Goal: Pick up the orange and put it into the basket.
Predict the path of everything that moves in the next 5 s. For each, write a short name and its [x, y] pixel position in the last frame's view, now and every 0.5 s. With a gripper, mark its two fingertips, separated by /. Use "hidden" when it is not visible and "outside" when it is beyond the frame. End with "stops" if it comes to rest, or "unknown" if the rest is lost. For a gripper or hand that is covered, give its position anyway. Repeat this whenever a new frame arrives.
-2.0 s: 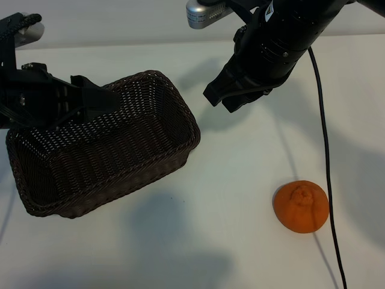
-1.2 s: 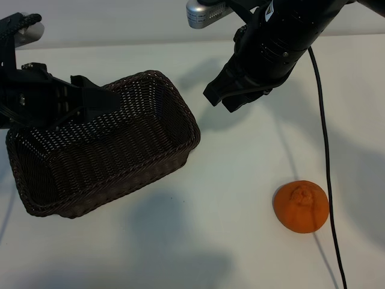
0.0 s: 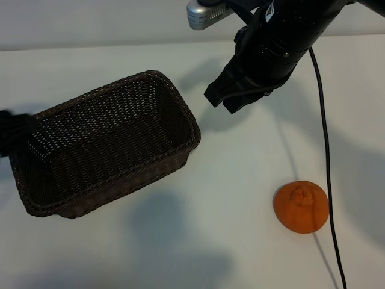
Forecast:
dark brown wicker basket: [103, 144] [103, 144] [103, 144] [103, 144] [103, 144] [103, 144] [112, 156] [108, 166] [101, 171] [106, 168] [112, 158]
robot's left gripper: outside/[24, 141] outside outside/[11, 157] outside/[32, 159] [17, 175]/[48, 164] [28, 190]/[58, 179] [38, 188]/[59, 180] [33, 174]/[53, 166] outside/[21, 148] [26, 145]/[44, 135] [26, 138]/[44, 128]

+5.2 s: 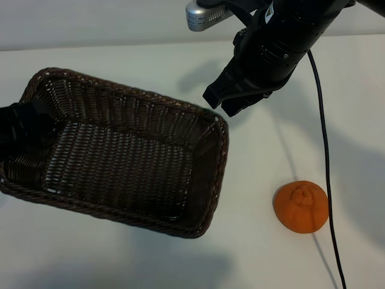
dark brown wicker basket: [116, 153] [117, 138] [123, 131] [132, 113] [137, 100] [136, 107] [138, 117] [135, 118] [132, 117] [133, 118] [142, 123]
robot's left gripper: [33, 131]/[50, 121] [36, 124]/[51, 112] [45, 121]/[60, 109] [69, 100]/[79, 87] [67, 101]/[77, 88] [67, 117]/[78, 104] [69, 122]/[80, 109] [64, 124]/[75, 110] [61, 125]/[72, 111] [61, 125]/[72, 110] [66, 127]/[80, 105]

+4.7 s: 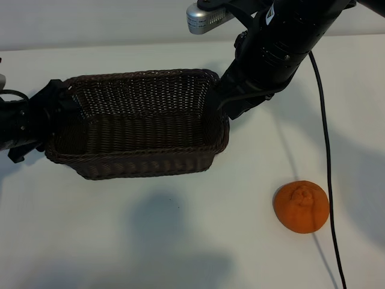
dark brown wicker basket: [138, 123] [145, 123] [146, 124] [150, 125] [155, 126] stops
robot's left gripper: [63, 126]/[77, 106] [68, 126]/[82, 105] [66, 123]/[81, 103] [68, 129]/[84, 110] [69, 127]/[85, 108] [54, 130]/[76, 112] [40, 114]/[64, 97] [23, 99]/[50, 86] [21, 106]/[49, 95] [11, 118]/[41, 109] [11, 117]/[41, 109]
robot's right gripper: [228, 113]/[239, 107] [228, 113]/[239, 107] [228, 113]/[239, 107] [228, 114]/[239, 107] [228, 114]/[239, 107] [228, 114]/[239, 107] [228, 114]/[239, 107] [235, 106]/[246, 98] [263, 87]/[297, 64] [303, 96]/[336, 73] [326, 151]/[357, 130]

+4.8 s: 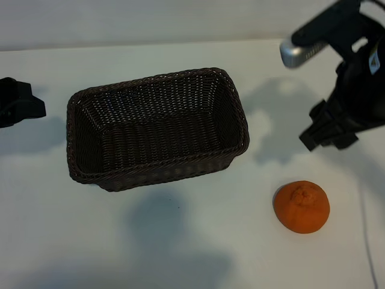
orange: [301, 207] [301, 207] [301, 207] [301, 207] [301, 207] [301, 207] [302, 207] [303, 207] [305, 207] [304, 191] [286, 136]
robot's right gripper: [322, 139]/[353, 118] [327, 153]/[358, 131] [314, 151]/[345, 130] [304, 181]/[333, 164] [295, 186]/[323, 170] [291, 196]/[318, 182] [284, 201]/[311, 187] [295, 200]/[303, 197] [300, 203]/[304, 200] [307, 189]/[312, 187] [293, 110]/[298, 107]

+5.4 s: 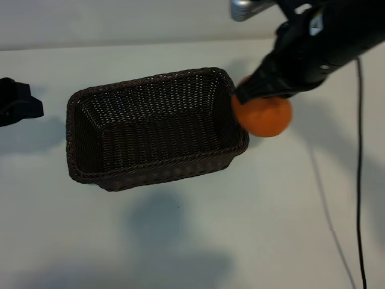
orange: [262, 107] [207, 113] [185, 128] [183, 136] [183, 140] [183, 143] stops
robot's left gripper: [8, 117]/[38, 109] [8, 117]/[39, 109] [8, 117]/[39, 109] [8, 117]/[39, 109] [8, 117]/[39, 110] [8, 117]/[39, 110] [8, 117]/[39, 110] [8, 117]/[39, 110] [8, 116]/[39, 110] [11, 114]/[41, 107] [24, 100]/[51, 89]
robot's right gripper: [261, 90]/[266, 87] [204, 98]/[208, 95] [182, 116]/[185, 113] [173, 128]/[178, 124] [163, 136]/[187, 116] [174, 112]/[198, 93] [245, 80]/[275, 60] [264, 101]/[294, 79] [248, 113]/[276, 91] [224, 112]/[252, 93] [219, 115]/[246, 96]

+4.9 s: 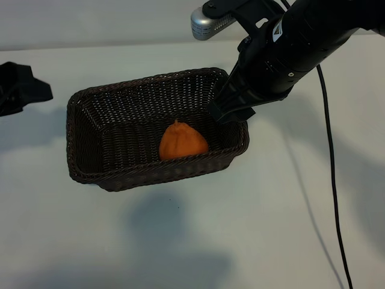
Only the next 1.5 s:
robot's left gripper: [20, 104]/[48, 93] [55, 101]/[78, 90] [58, 99]/[80, 88] [58, 99]/[80, 88]

